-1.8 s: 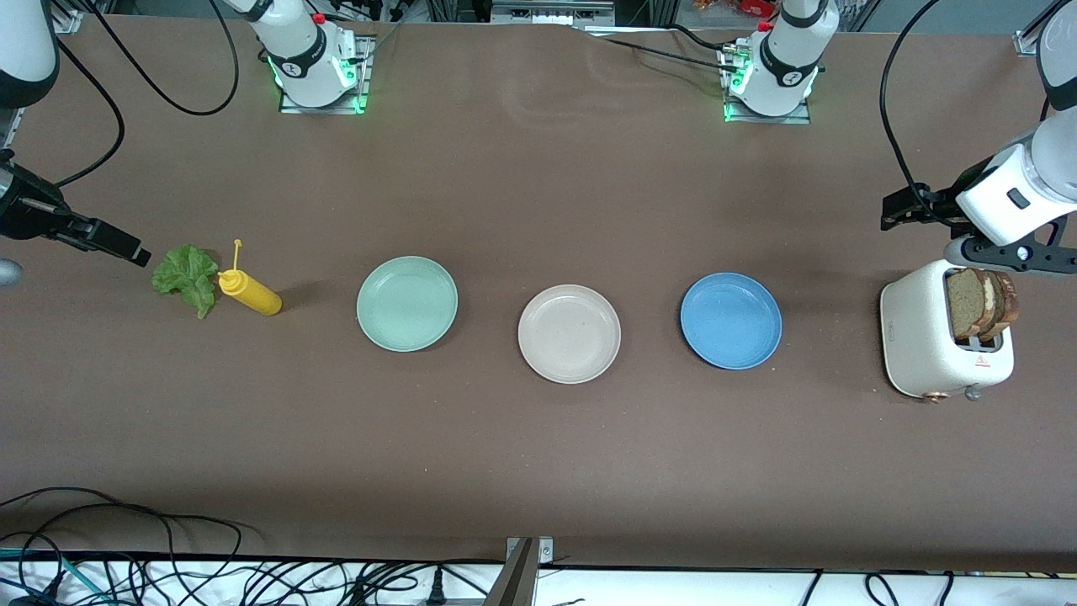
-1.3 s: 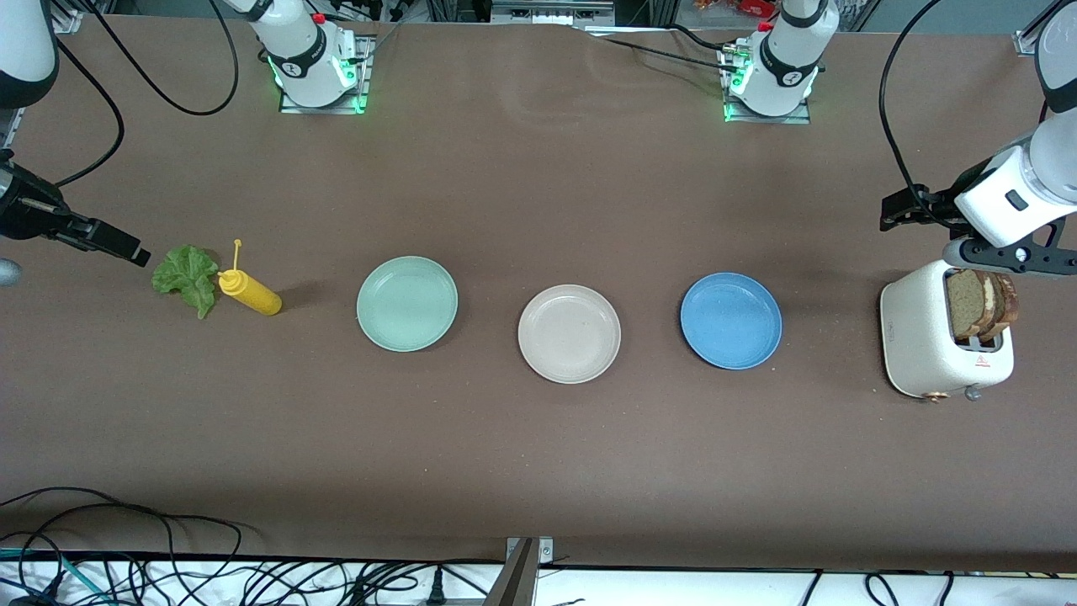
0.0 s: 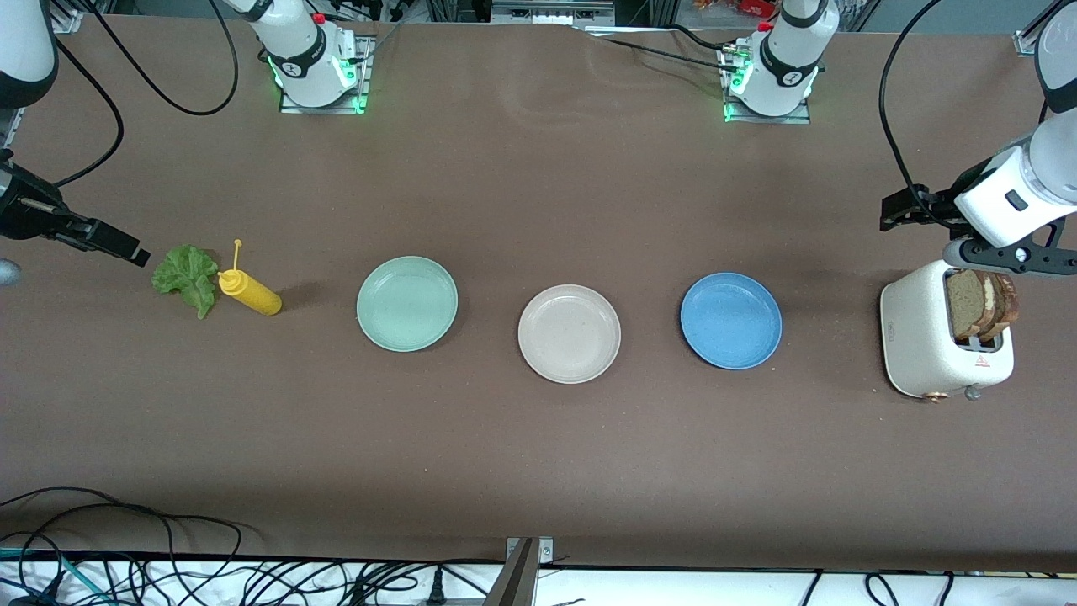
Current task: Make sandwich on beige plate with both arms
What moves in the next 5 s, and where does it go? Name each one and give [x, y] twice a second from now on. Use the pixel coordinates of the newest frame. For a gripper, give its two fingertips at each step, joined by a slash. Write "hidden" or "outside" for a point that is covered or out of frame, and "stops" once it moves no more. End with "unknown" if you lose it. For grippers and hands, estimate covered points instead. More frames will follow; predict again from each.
robot's left gripper: [883, 224]/[948, 232] [883, 224]/[947, 232] [883, 224]/[947, 233] [883, 224]/[947, 233] [886, 229]/[949, 237] [927, 260]/[988, 267] [948, 291]/[1006, 300] [948, 305]/[1006, 314] [942, 309]/[997, 317] [941, 309]/[980, 316] [969, 309]/[978, 311]

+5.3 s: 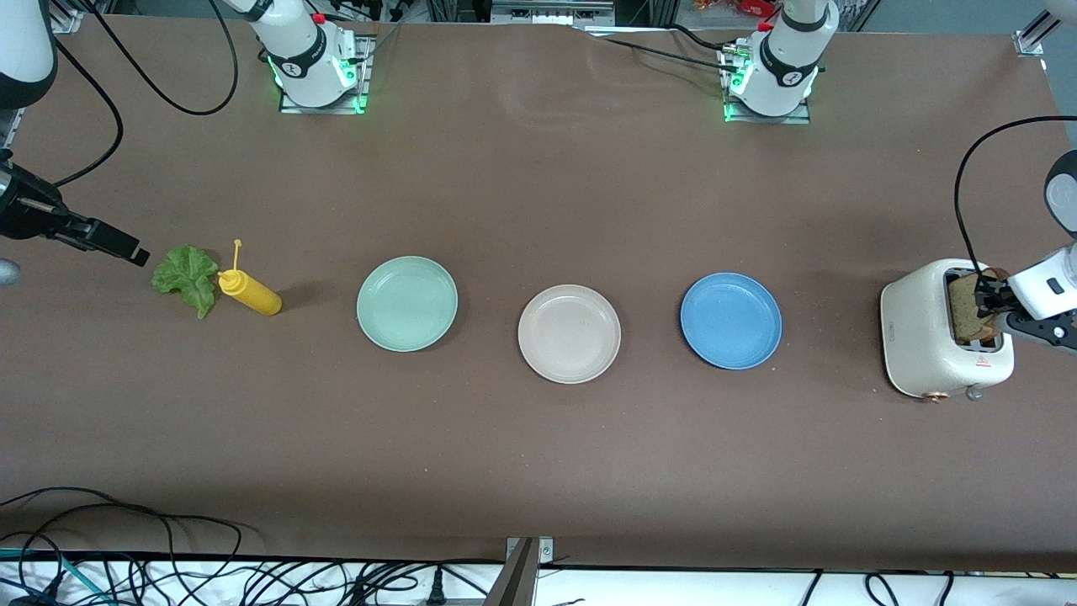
bread slice: [973, 306] [979, 301] [885, 281] [728, 263] [633, 280] [579, 313] [555, 323] [551, 327] [556, 333] [564, 335] [571, 336]
robot's left gripper: [983, 313]/[991, 316] [1024, 307]/[1032, 310] [908, 282]/[913, 285] [721, 260]/[726, 262] [639, 289]/[643, 290] [589, 320]/[593, 320] [561, 329]/[565, 329] [560, 329]/[564, 330] [565, 340]/[569, 340] [555, 341]/[580, 341] [583, 349]/[621, 351]
robot's right gripper: [90, 245]/[142, 260] [84, 244]/[136, 260] [44, 234]/[96, 247] [66, 236]/[113, 249] [118, 249]/[161, 258] [130, 263]/[173, 268] [131, 273]/[175, 277] [146, 278]/[187, 284] [153, 278]/[193, 286] [161, 279]/[197, 285] [171, 281]/[179, 283]

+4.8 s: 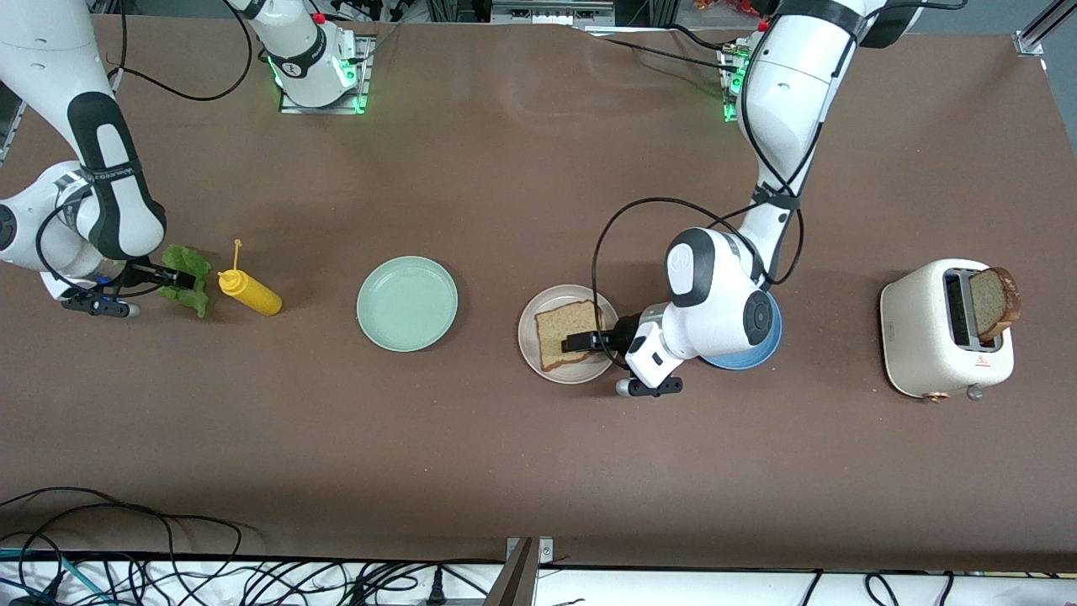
green lettuce leaf: [185, 278] [176, 281] [142, 278] [136, 264] [262, 287] [391, 329] [499, 359] [553, 351] [577, 341] stops
robot's left gripper: [563, 345]/[598, 345] [606, 347]/[646, 350] [661, 335]/[704, 341] [722, 325]/[769, 331] [770, 320]/[820, 326] [825, 296]/[879, 302] [858, 282]/[915, 287] [968, 264]/[1031, 267] [995, 291]/[1058, 295] [1001, 313]/[1062, 317] [998, 318]/[1057, 322]
robot's right gripper: [168, 281]/[188, 284] [170, 283]/[177, 284] [135, 280]/[141, 281] [129, 263]/[134, 265] [249, 284]/[254, 289] [384, 330]/[387, 337] [497, 356]/[499, 362] [549, 352]/[550, 358] [575, 337]/[576, 343] stops

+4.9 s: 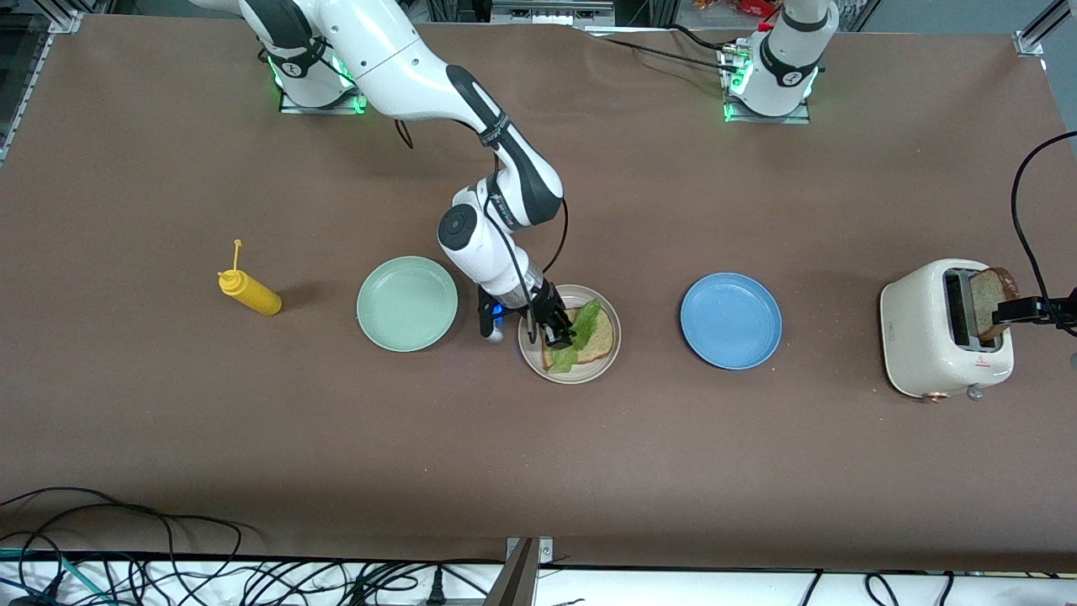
robot's left gripper: [996, 318]/[1056, 322] [1014, 318]/[1074, 320] [1036, 321]/outside [1049, 315]/outside [1056, 302]/outside [1052, 302]/outside stops
robot's right gripper: [571, 332]/[572, 338] [569, 322]/[572, 346] [548, 302]/[554, 346] [461, 276]/[475, 325] [307, 234]/[339, 278] [183, 218]/[222, 243] [129, 233]/[164, 232] [120, 267]/[150, 241] [145, 283]/[167, 248] [182, 299]/[201, 260] [211, 308]/[227, 267]

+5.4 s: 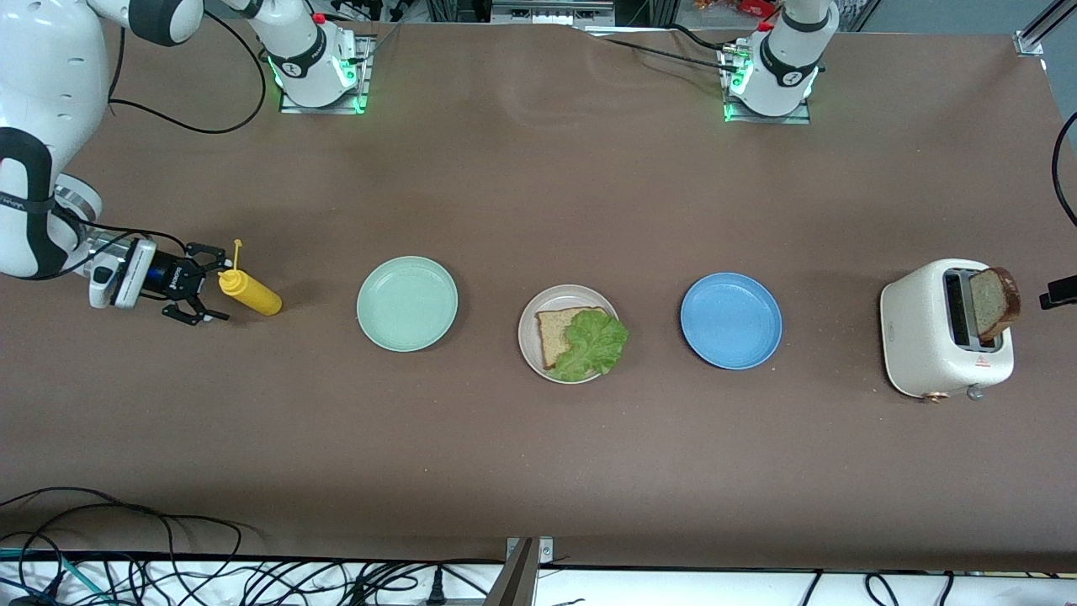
yellow mustard bottle: [251, 293] [250, 294] [250, 304] [258, 324] [273, 356] [316, 349] [361, 340] [406, 330] [431, 311] [457, 292] [469, 283]
robot's right gripper: [229, 315]/[244, 274] [245, 323]/[261, 282] [258, 320]/[267, 295] [269, 329]/[273, 320] [276, 362]/[281, 355] [303, 380]/[308, 373] [331, 370]/[336, 362] [383, 326]/[388, 319] [412, 290]/[415, 284] [443, 281]/[445, 276] [446, 282]/[449, 278]

